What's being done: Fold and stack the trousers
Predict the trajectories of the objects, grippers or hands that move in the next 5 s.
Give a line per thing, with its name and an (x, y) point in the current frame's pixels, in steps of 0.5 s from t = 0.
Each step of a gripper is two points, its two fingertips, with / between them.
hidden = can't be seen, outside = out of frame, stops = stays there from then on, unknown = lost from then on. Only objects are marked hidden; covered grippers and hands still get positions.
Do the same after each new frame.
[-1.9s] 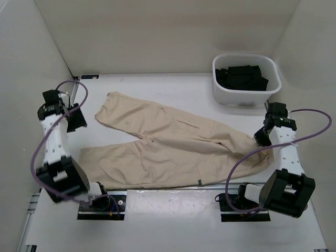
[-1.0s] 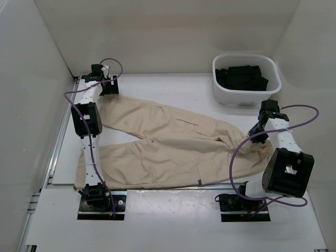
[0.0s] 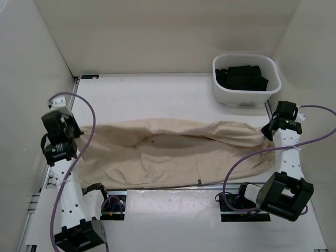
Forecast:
beige trousers: (171, 154) (176, 159) (170, 158) (169, 157) (174, 164) (176, 165) (178, 165) (178, 165) (183, 161) (184, 154) (179, 154)
robot's left gripper: (75, 126)/(75, 126) (81, 158)/(81, 158) (68, 133)/(68, 133) (64, 116)/(64, 116) (76, 163)/(76, 163) (69, 179)/(87, 170) (79, 162)/(90, 157) (80, 168)/(94, 161) (85, 160)/(94, 156) (75, 130)/(86, 124) (77, 153)/(91, 146)
robot's right gripper: (267, 136)/(267, 136) (268, 148)/(268, 148) (265, 165)/(265, 165) (270, 151)/(270, 151) (270, 173)/(270, 173) (265, 144)/(276, 159) (202, 150)/(203, 150) (204, 163)/(204, 163) (207, 158)/(207, 158) (208, 150)/(210, 150) (239, 145)/(249, 154)

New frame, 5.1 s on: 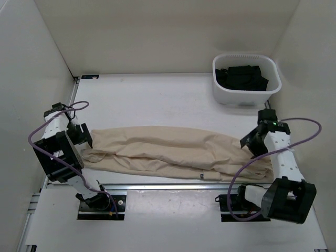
beige trousers: (178, 154) (177, 154) (176, 154) (176, 154) (176, 154) (175, 154) (178, 158) (179, 160) (178, 153) (177, 142) (174, 137)
robot's left gripper: (77, 154)/(92, 147) (82, 162)/(96, 156) (89, 157)/(89, 157) (84, 145)/(84, 145) (84, 147)/(84, 146) (80, 131)/(80, 131) (82, 172)/(84, 172) (65, 146)/(79, 141) (89, 159)/(100, 159) (87, 148)/(98, 147) (87, 147)/(98, 147)
robot's right gripper: (242, 148)/(251, 157) (257, 164)/(266, 176) (264, 174)/(268, 181) (271, 164)/(279, 175) (268, 173)/(272, 179) (286, 150)/(286, 150) (281, 180)/(281, 180) (270, 152)/(281, 162) (246, 162)/(246, 162) (236, 127)/(244, 132) (255, 137)/(264, 151)

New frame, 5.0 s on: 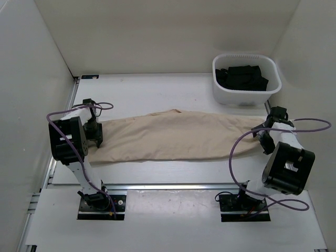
beige trousers: (174, 137) (173, 136) (168, 136) (152, 136) (149, 136) (145, 136) stops
robot's left gripper: (87, 147)/(98, 147) (86, 147)/(98, 147) (86, 147)/(97, 146) (85, 145)/(96, 144) (84, 142)/(96, 141) (81, 141)/(94, 139) (78, 119)/(93, 117) (131, 122)/(144, 124) (140, 137)/(147, 138) (141, 145)/(141, 145) (139, 144)/(143, 144)
robot's right gripper: (255, 137)/(264, 151) (261, 135)/(261, 135) (257, 130)/(257, 130) (182, 114)/(182, 114) (158, 130)/(159, 130) (134, 144)/(145, 136) (191, 140)/(192, 140) (193, 126)/(205, 129) (192, 116)/(201, 120) (199, 119)/(199, 119) (198, 120)/(211, 127)

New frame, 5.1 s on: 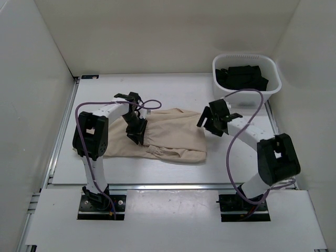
beige trousers: (146, 137) (145, 138) (181, 137) (191, 136) (188, 138) (186, 139) (181, 137) (175, 132) stops
robot's left gripper: (139, 144)/(143, 144) (133, 142)/(143, 142) (116, 141)/(129, 138) (140, 143)/(152, 142) (129, 137)/(142, 135) (139, 121)/(153, 122) (141, 119)/(155, 121) (131, 122)/(144, 123) (114, 122)/(129, 122) (95, 139)/(110, 134) (93, 138)/(108, 132)
robot's right gripper: (198, 126)/(211, 132) (197, 140)/(197, 140) (235, 119)/(235, 119) (172, 131)/(172, 131) (144, 134)/(157, 129) (175, 150)/(175, 150) (159, 142)/(159, 142) (161, 139)/(163, 138) (215, 127)/(215, 127) (214, 124)/(214, 124) (212, 118)/(226, 123)

